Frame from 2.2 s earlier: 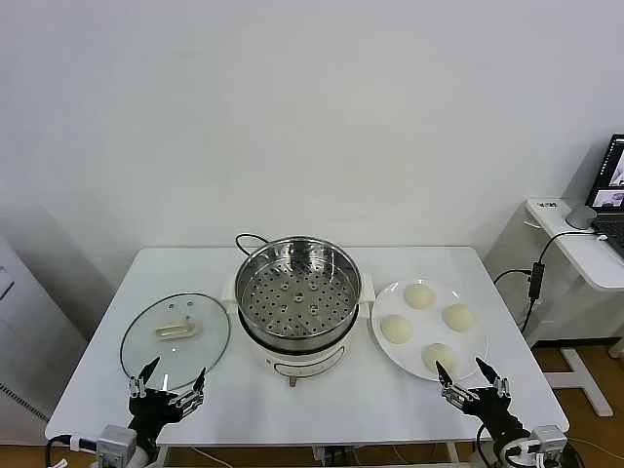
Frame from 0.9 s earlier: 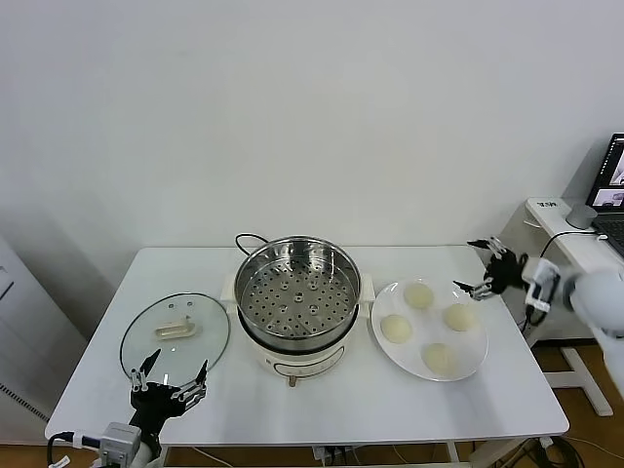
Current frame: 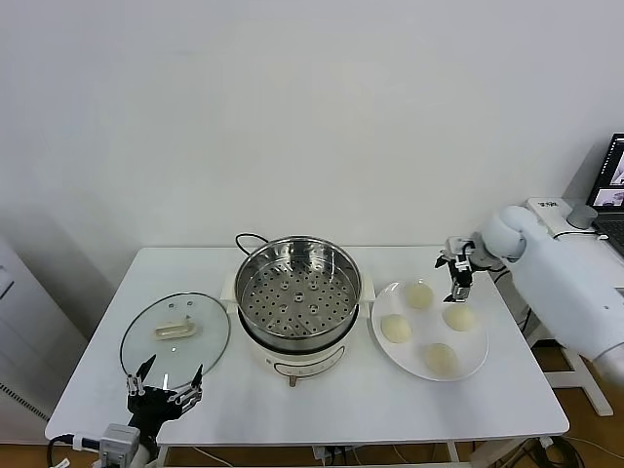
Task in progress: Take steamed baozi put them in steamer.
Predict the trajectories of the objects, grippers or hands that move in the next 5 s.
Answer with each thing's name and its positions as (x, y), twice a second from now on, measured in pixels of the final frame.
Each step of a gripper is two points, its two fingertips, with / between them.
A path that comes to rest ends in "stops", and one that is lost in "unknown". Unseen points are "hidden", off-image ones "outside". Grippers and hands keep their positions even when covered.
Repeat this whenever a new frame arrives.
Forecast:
white steamed bun: (418, 296) (418, 296) (418, 296) (418, 296) (423, 292) (404, 258) (350, 233) (308, 234) (295, 250) (296, 263) (299, 268)
robot's right gripper: (437, 273)/(443, 304) (427, 279)/(432, 309) (424, 281)/(428, 310) (422, 285)/(426, 312) (426, 283)/(429, 303) (401, 242)/(405, 261) (336, 216)/(347, 235) (293, 232)/(313, 244) (291, 247)/(312, 255) (291, 265)/(312, 271) (287, 260)/(320, 272)

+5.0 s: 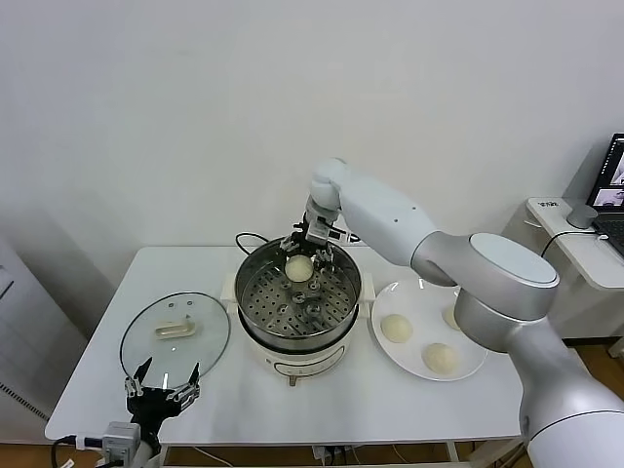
white steamed bun: (396, 329) (396, 329) (396, 329) (396, 329) (396, 329) (396, 329) (396, 329) (396, 329) (400, 323) (403, 292) (365, 256)
robot's left gripper: (152, 362)/(196, 366) (153, 360)/(197, 365) (152, 359)/(197, 363) (155, 365)/(199, 369) (157, 369)/(200, 373) (158, 373)/(201, 376) (160, 371)/(202, 375) (161, 372)/(204, 376) (164, 371)/(206, 375) (165, 363)/(208, 368) (165, 360)/(208, 366)
robot's right gripper: (287, 260)/(320, 272) (296, 222)/(326, 245) (388, 212)/(397, 244) (410, 270)/(415, 303) (408, 301)/(414, 334) (401, 310)/(408, 342) (398, 314)/(404, 346) (398, 318)/(404, 346) (401, 317)/(405, 339) (409, 278)/(412, 300) (367, 237)/(368, 259)

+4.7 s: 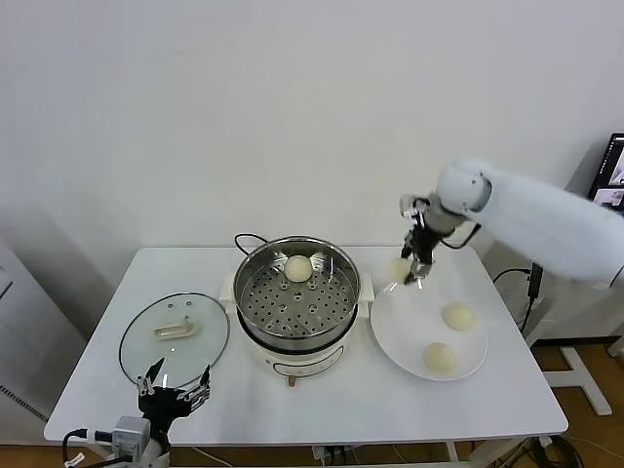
white steamed bun: (403, 270) (340, 247) (279, 275) (268, 288) (262, 297) stops
robot's left gripper: (164, 362)/(207, 368) (163, 358)/(207, 363) (162, 353)/(206, 358) (164, 351)/(208, 355) (166, 353)/(209, 357) (168, 356)/(211, 360) (173, 362)/(215, 366) (173, 372)/(214, 377) (172, 377)/(214, 381) stops
robot's right gripper: (402, 254)/(405, 276) (340, 243)/(340, 264) (282, 273)/(281, 295) (270, 287)/(269, 309) (269, 280)/(268, 311) (306, 244)/(305, 276) (407, 236)/(414, 270) (437, 290)/(449, 325) (437, 324)/(451, 358) (438, 335)/(452, 369) (437, 339)/(450, 372)

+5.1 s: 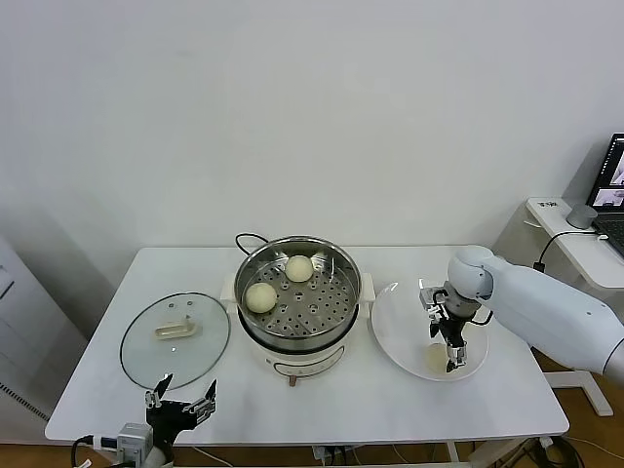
white steamed bun: (439, 358) (439, 358) (440, 356) (434, 339) (395, 288) (353, 250) (318, 283) (302, 313) (299, 322) stops
robot's left gripper: (173, 379)/(214, 383) (173, 378)/(214, 382) (174, 378)/(215, 381) (174, 376)/(215, 379) (168, 364)/(209, 367) (165, 362)/(208, 364) (165, 361)/(208, 364) (164, 361)/(207, 364) (164, 361)/(207, 364) (165, 362)/(207, 364) (171, 357)/(213, 358)
robot's right gripper: (436, 340)/(450, 372) (437, 344)/(450, 375) (440, 345)/(449, 369) (441, 336)/(448, 355) (416, 260)/(423, 280) (344, 245)/(362, 264) (304, 287)/(331, 295) (289, 317)/(315, 317) (285, 327)/(314, 326) (292, 289)/(331, 301) (390, 233)/(407, 267)

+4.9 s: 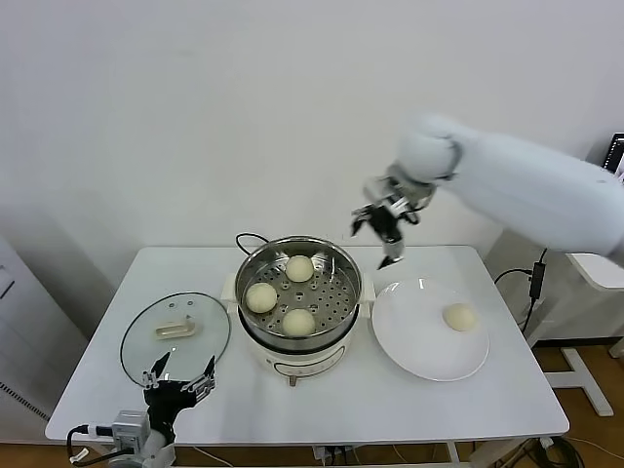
white steamed bun: (458, 317) (458, 317) (458, 317) (458, 317) (458, 317) (458, 317) (460, 313) (451, 300) (417, 257) (368, 246) (336, 265)
robot's left gripper: (170, 357)/(212, 359) (173, 359)/(215, 360) (173, 368)/(215, 368) (172, 372)/(213, 372) (172, 372)/(212, 373) (173, 372)/(213, 373) (174, 372)/(214, 374) (175, 368)/(216, 369) (170, 362)/(211, 365) (171, 355)/(213, 359) (172, 352)/(214, 356)
robot's right gripper: (367, 236)/(388, 270) (449, 253)/(462, 287) (461, 283)/(473, 316) (459, 295)/(470, 326) (458, 299)/(468, 329) (458, 304)/(468, 334) (461, 308)/(466, 328) (458, 299)/(462, 315) (423, 251)/(425, 267) (371, 241)/(372, 257) (337, 263)/(337, 279)

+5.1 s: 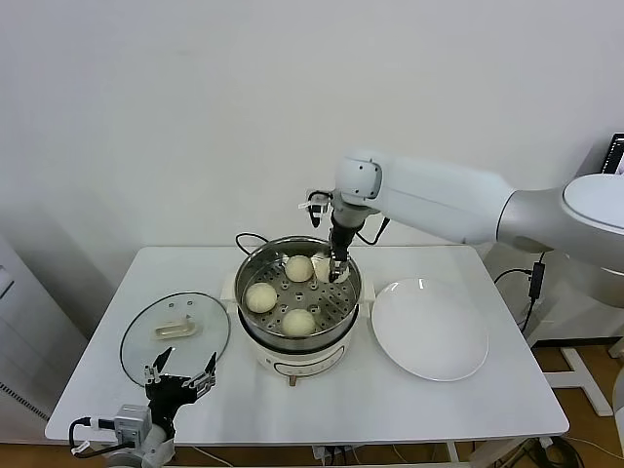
white steamed bun: (331, 270) (331, 280) (331, 290) stops
robot's left gripper: (172, 352)/(214, 356) (174, 354)/(216, 357) (173, 353)/(215, 357) (170, 356)/(212, 359) (172, 345)/(214, 348) (168, 326)/(210, 328) (136, 306)/(174, 322) (146, 311)/(158, 336) (157, 316)/(162, 341) (162, 313)/(166, 337) (165, 308)/(169, 333)
robot's right gripper: (336, 268)/(336, 283) (334, 281)/(334, 297) (336, 274)/(336, 303) (335, 247)/(332, 279) (346, 193)/(335, 225) (388, 174)/(359, 193) (458, 238)/(425, 239) (478, 275)/(445, 272) (478, 289)/(445, 284) (478, 295)/(445, 289) (480, 299)/(447, 294)

